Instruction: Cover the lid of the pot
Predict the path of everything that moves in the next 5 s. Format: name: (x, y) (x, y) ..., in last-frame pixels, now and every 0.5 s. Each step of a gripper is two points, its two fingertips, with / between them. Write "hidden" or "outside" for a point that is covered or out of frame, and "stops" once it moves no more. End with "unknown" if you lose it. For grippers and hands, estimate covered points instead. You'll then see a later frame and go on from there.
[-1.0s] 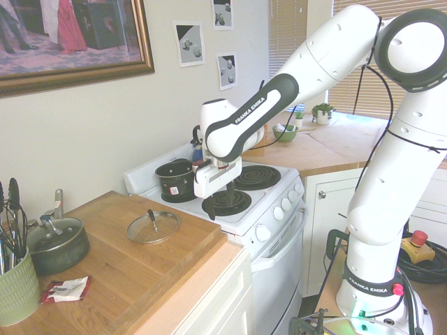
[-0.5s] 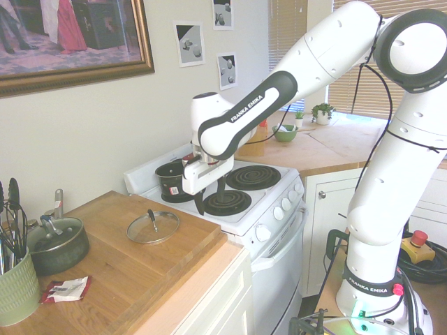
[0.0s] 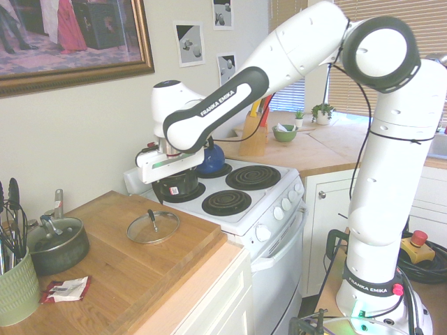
glass pot lid: (153, 227) (153, 227) (153, 227) (153, 227) (153, 227) (155, 225) (155, 220) (148, 197) (149, 165) (167, 160) (177, 163)
robot gripper: (162, 204)/(190, 195) (150, 214)/(178, 206) (147, 220)/(174, 212) (146, 222)/(170, 214) (147, 223)/(166, 217) (152, 221)/(161, 218) (151, 216)/(157, 214) (143, 193)/(150, 192) (144, 159)/(150, 158) (162, 154)/(167, 153) (174, 159)/(178, 158)

